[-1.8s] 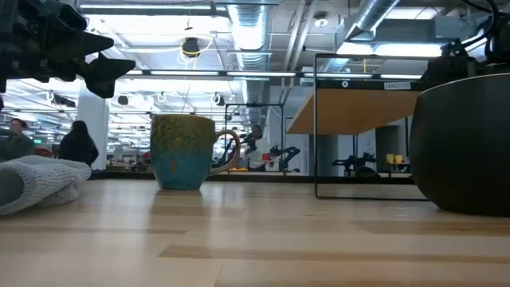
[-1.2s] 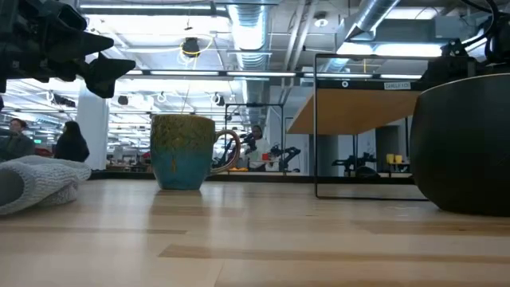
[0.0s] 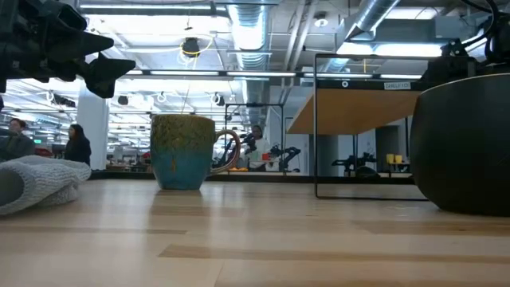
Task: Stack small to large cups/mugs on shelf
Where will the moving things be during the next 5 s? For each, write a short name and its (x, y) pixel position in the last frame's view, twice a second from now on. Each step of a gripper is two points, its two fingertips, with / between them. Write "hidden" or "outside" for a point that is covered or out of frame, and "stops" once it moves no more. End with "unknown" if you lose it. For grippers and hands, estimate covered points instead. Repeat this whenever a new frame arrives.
robot's left gripper: (132, 65)/(111, 45) (132, 65)/(111, 45) (132, 65)/(111, 45) (132, 65)/(111, 45) (135, 68)/(116, 49) (140, 74)/(128, 58) (140, 76)/(130, 60) (140, 76)/(130, 60) (140, 79)/(130, 63) stops
robot's right gripper: (393, 95)/(397, 98) (393, 95)/(397, 98) (393, 95)/(397, 98) (393, 95)/(397, 98) (393, 95)/(397, 98) (393, 93)/(397, 98) (400, 40)/(401, 48) outside outside outside outside

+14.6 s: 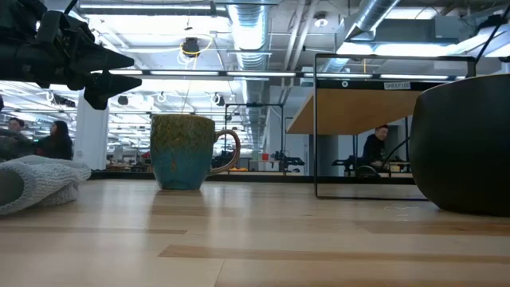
white mug: hidden hidden (459, 14) (411, 21) (393, 44) (387, 50) (382, 52) stops
robot's right gripper: outside outside outside (402, 16)/(402, 16) (386, 49)/(386, 49) (380, 59)/(380, 60) (374, 59)/(374, 61) (376, 59)/(376, 61) (377, 59)/(376, 61) (378, 56)/(377, 64) (376, 52)/(375, 60)

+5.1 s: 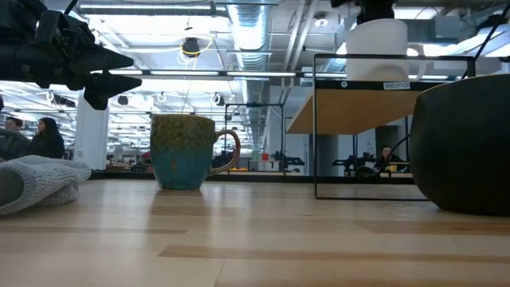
robot's right gripper: (370, 43)/(369, 52) outside/(354, 3) outside outside outside outside outside outside outside outside/(499, 113) outside/(493, 112)

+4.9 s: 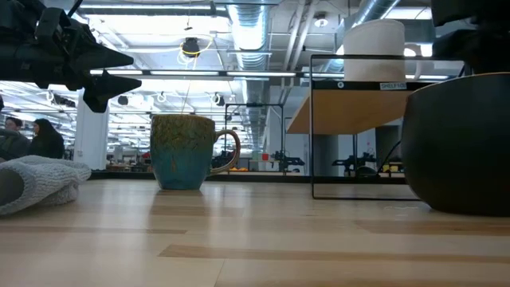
robot's right gripper: outside/(493, 112) outside/(508, 111) outside outside outside outside outside outside outside outside outside

